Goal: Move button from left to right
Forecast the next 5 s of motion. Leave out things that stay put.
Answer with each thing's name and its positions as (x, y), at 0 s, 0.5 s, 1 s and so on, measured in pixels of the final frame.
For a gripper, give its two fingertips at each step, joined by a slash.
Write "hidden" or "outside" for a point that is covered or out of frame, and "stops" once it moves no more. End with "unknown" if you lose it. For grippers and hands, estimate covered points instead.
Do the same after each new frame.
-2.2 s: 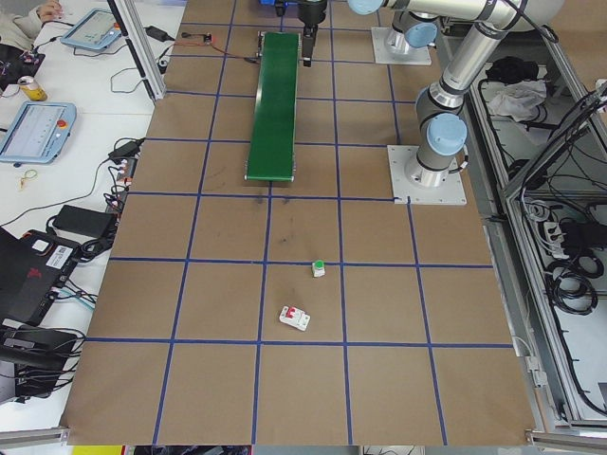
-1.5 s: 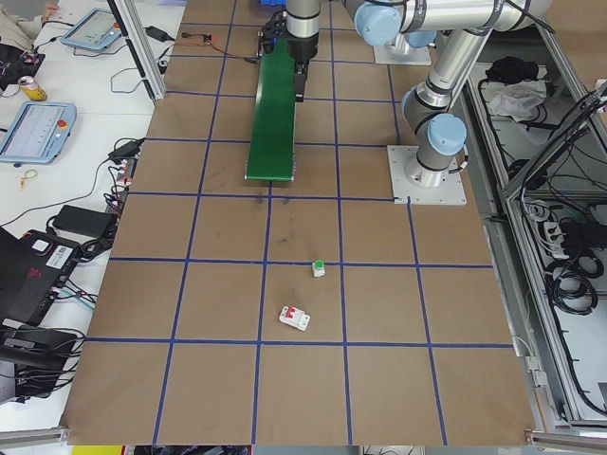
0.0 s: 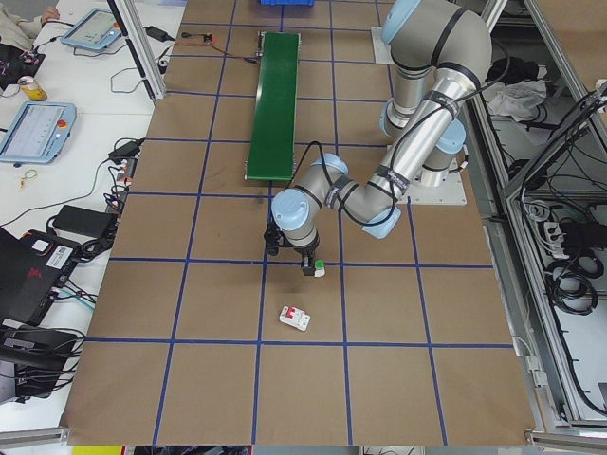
green-capped push button: (319, 268) (319, 268) (317, 260) (314, 245) (311, 230) (297, 203) (274, 167) (261, 154) (257, 155) (254, 152) (251, 149)
right gripper: (309, 275)/(307, 265) (316, 280)/(314, 271) (317, 274)/(316, 266) (314, 256)/(313, 249) (311, 239)/(311, 233) (298, 213)/(298, 207) (276, 178)/(276, 172) (263, 164)/(264, 159) (263, 159)/(264, 152) (264, 146)/(265, 139) (266, 132)/(267, 124)

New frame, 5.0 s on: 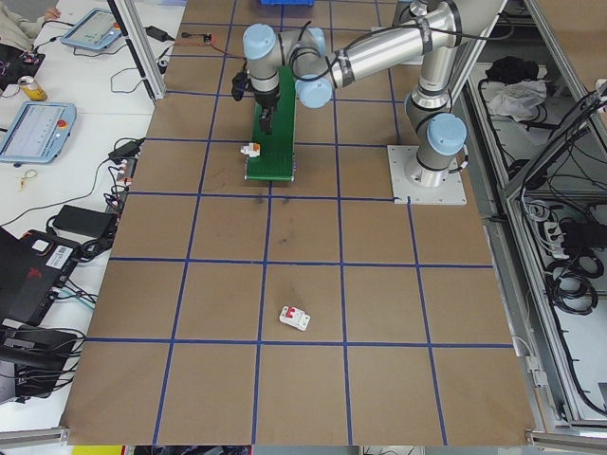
green-capped push button: (250, 150) (252, 138) (254, 126) (255, 116) (256, 106) (258, 96) (259, 87) (260, 78) (261, 70) hidden hidden
right gripper: (266, 134)/(267, 126) (273, 111)/(274, 104) (281, 88)/(281, 81) (283, 83)/(283, 77) (284, 85)/(284, 78) (284, 83)/(284, 77) (283, 80)/(283, 74) (284, 80)/(284, 74) (285, 81)/(285, 75) stops
left gripper: outside outside outside outside (265, 34)/(265, 29) (264, 40)/(264, 35) (264, 51)/(264, 46) (262, 59)/(262, 54) (260, 67)/(261, 61) outside outside

